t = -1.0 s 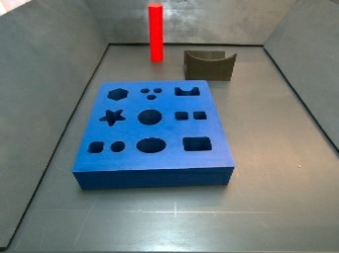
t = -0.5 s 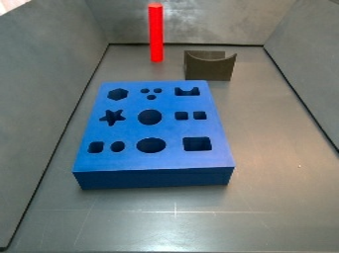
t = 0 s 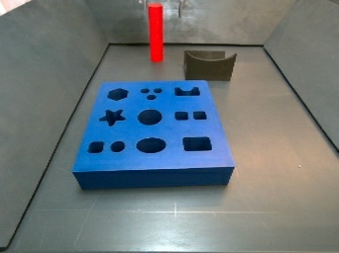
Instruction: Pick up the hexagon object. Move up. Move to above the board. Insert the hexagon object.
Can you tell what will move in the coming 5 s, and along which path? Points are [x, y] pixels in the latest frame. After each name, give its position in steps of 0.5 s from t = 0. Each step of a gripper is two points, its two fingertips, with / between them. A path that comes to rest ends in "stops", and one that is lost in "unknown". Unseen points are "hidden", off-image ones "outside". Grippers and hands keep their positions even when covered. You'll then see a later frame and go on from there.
red hexagonal peg: [156, 33] [155, 33] [152, 33] [152, 33] [152, 31] [152, 17] hidden hidden hidden hidden [166, 0]
gripper: [179, 16]/[149, 15] [175, 27]/[146, 27] [160, 27]/[147, 27] [159, 27]/[146, 27] [160, 25]/[147, 24] [160, 11]/[146, 11] outside outside outside outside outside

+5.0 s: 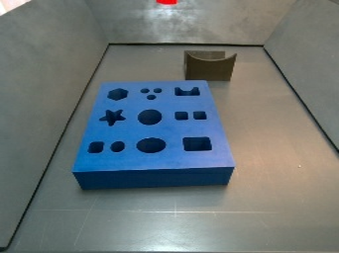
red hexagonal peg: [166, 0] [161, 0] [152, 0] [140, 0] [131, 10] [122, 27] [114, 43] [113, 50] [112, 61] [113, 70] [116, 76]
gripper: outside outside outside outside outside [136, 20]/[112, 19] [127, 36]/[104, 36] [126, 46]/[105, 45] [124, 56]/[103, 55] [125, 68]/[105, 67] [125, 70]/[106, 68]

